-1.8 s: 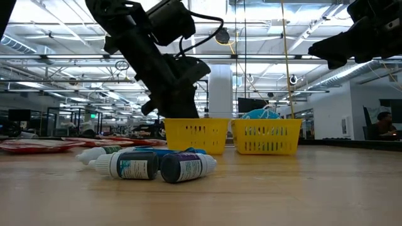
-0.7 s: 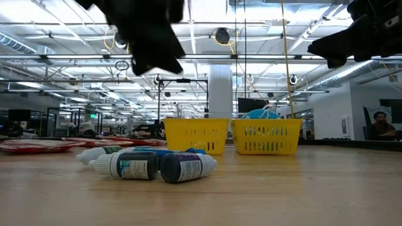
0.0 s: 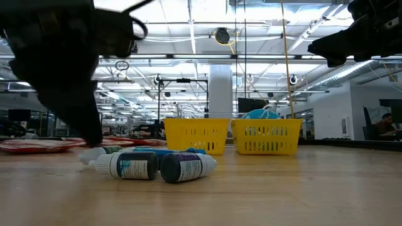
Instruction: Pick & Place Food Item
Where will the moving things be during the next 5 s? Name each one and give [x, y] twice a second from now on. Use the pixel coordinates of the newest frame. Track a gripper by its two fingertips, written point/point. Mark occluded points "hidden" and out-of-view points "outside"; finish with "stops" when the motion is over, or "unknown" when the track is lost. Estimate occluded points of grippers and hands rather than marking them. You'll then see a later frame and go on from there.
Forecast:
green-label dropper bottle: [101, 154] [113, 154] [117, 154] [134, 153] [136, 153] [141, 153] [144, 153] hidden hidden hidden hidden
blue-label dropper bottle: [136, 154] [136, 154] [139, 154] [150, 154] [153, 154] [163, 154] [171, 154] [174, 154] [178, 154] stops
robot's left gripper: [101, 144]/[101, 140] [113, 160]/[117, 159] [116, 160]/[114, 161] [114, 134]/[105, 136] [143, 125]/[124, 131] [154, 139]/[135, 148] [161, 149]/[143, 157] [169, 145]/[160, 149] [174, 170]/[166, 176] [170, 172]/[165, 177] [172, 150]/[170, 152]

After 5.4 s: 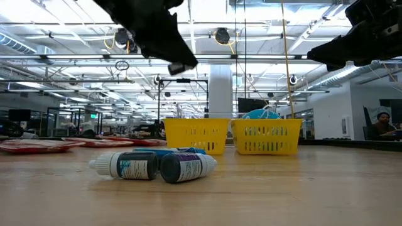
green-label dropper bottle: [181, 67] [195, 97] hidden hidden hidden hidden hidden hidden hidden hidden hidden
blue-label dropper bottle: [179, 154] [179, 154] [179, 154] [179, 154] [179, 154] [183, 154] [186, 154] [187, 154] [199, 154] [212, 154] [214, 154]
robot's left gripper: [196, 66]/[197, 64] [212, 83]/[215, 82] [214, 124]/[218, 124] [214, 110]/[222, 108] [200, 47]/[198, 31] [181, 130]/[180, 125] [172, 161]/[172, 162] [179, 154]/[178, 159] [180, 156]/[180, 158] [200, 139]/[202, 139] [228, 115]/[228, 118]

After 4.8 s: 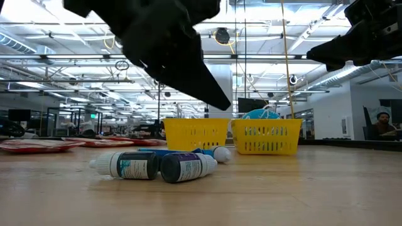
blue-label dropper bottle: [214, 154] [214, 154] [220, 154] [223, 154] hidden hidden hidden hidden hidden hidden hidden
robot's left gripper: [228, 103]/[230, 104] [237, 140]/[229, 151] [226, 160]/[223, 168] [221, 166]/[220, 169] [232, 102]/[233, 102] [208, 87]/[212, 85] [205, 121]/[210, 120] [205, 121]/[210, 120] [206, 121]/[217, 117] [197, 79]/[190, 57] [179, 118]/[178, 110]

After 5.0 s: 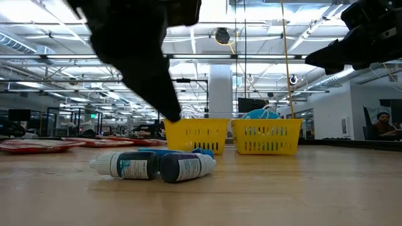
blue tube: [175, 157] [175, 157] [181, 157] [198, 144] [211, 82] [208, 57] [201, 91] hidden hidden hidden hidden
robot's left gripper: [179, 118]/[178, 110] [171, 156]/[169, 160] [178, 155]/[177, 158] [193, 141]/[193, 142] [210, 64]/[211, 63] [206, 59]/[208, 58] [197, 97]/[199, 97] [194, 125]/[197, 126] [194, 126]/[197, 126] [193, 127]/[200, 127] [203, 104]/[211, 100]

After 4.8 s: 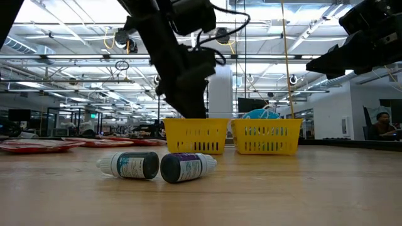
teal-label dropper bottle: [129, 165] [129, 165] [129, 165] [129, 165] [129, 165] [129, 165] [135, 157] [161, 118] hidden hidden hidden
robot's left gripper: [195, 121]/[204, 122] [196, 78]/[195, 59] [144, 90]/[117, 76] [135, 117]/[112, 109] [141, 168]/[118, 173] [140, 171]/[119, 180] [138, 172]/[121, 180] [172, 120]/[166, 118] [195, 10]/outside outside [182, 30]/[180, 22]

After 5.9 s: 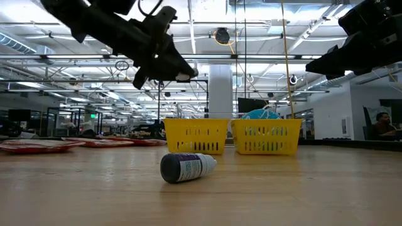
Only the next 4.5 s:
robot's left gripper: [190, 79]/[194, 73] [203, 118]/[208, 116] [199, 127]/[204, 126] [199, 127]/[204, 125] [195, 128]/[209, 124] [218, 77]/[229, 61] [203, 40]/outside [191, 128]/[208, 101] [174, 169]/[200, 160] [165, 173]/[183, 171]

